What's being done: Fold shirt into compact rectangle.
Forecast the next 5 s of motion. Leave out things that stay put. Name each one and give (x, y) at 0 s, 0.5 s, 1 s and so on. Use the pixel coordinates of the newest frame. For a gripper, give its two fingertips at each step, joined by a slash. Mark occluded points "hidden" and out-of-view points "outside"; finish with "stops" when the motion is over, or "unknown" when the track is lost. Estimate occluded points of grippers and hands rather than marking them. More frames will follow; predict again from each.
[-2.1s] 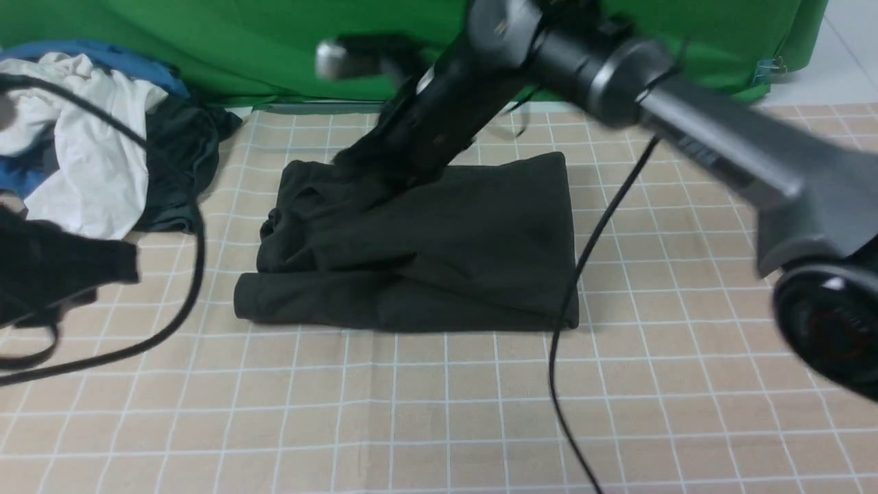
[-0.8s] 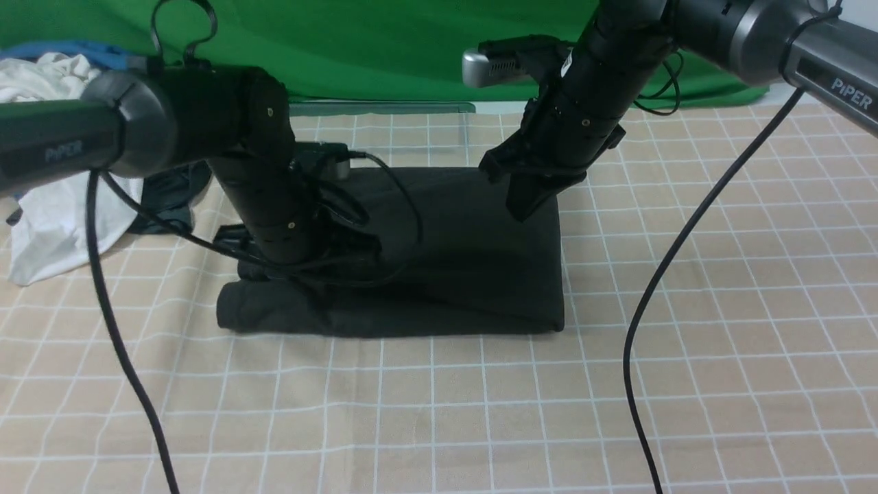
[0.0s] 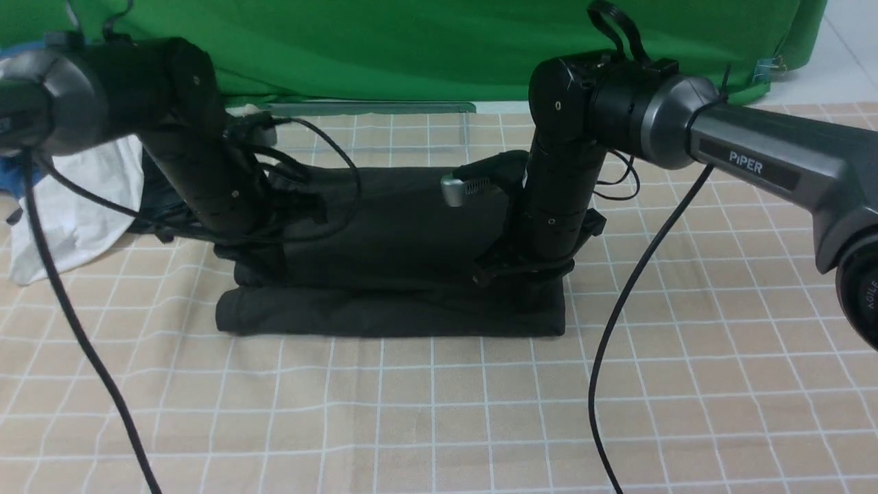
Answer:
robot's left gripper: (280, 269)/(282, 269) (215, 161)/(218, 161) (250, 211)/(285, 204) (272, 227)/(279, 226) (260, 162)/(264, 162) (247, 175)/(279, 177) (217, 222)/(218, 222) (209, 293)/(250, 290) (245, 314)/(271, 311) (251, 299)/(253, 299) (250, 298)/(252, 298)
robot's right gripper: (523, 306)/(525, 305) (534, 202)/(537, 201) (535, 197)/(538, 196) (532, 192)/(535, 191) (527, 184)/(530, 183) (524, 185)/(527, 184) (617, 105)/(621, 104) (606, 189)/(610, 188) (621, 218)/(628, 216) (543, 287)/(586, 283) (529, 322)/(539, 320)

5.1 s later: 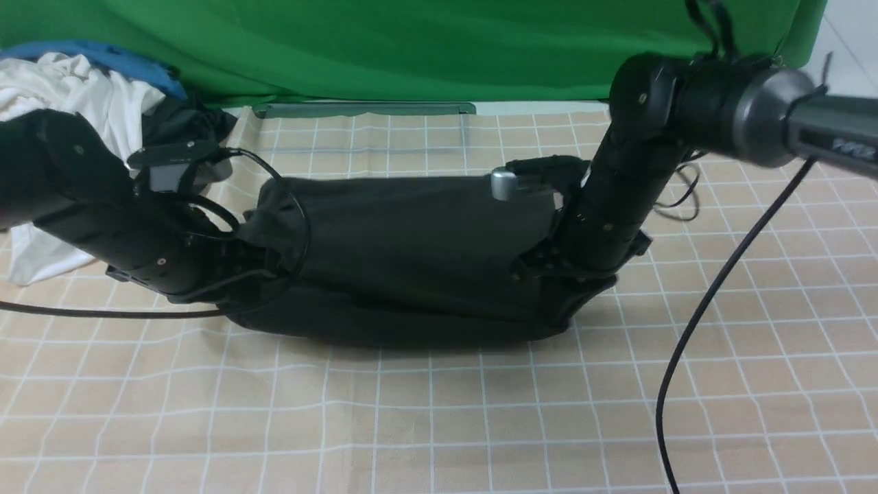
dark gray shirt: (407, 261) (466, 351) (483, 369) (497, 383) stops
robot's left gripper: (249, 296)/(251, 296) (265, 408)/(267, 408) (223, 443)/(257, 445) (135, 295)/(137, 296) (30, 400)/(33, 401) (23, 365)/(25, 365) (3, 352)/(6, 353) (0, 395)/(3, 395) (15, 416)/(19, 416) stops
robot's right gripper: (546, 319)/(553, 317) (664, 387)/(673, 383) (693, 471)/(733, 453) (866, 246)/(871, 243) outside outside outside outside outside outside outside

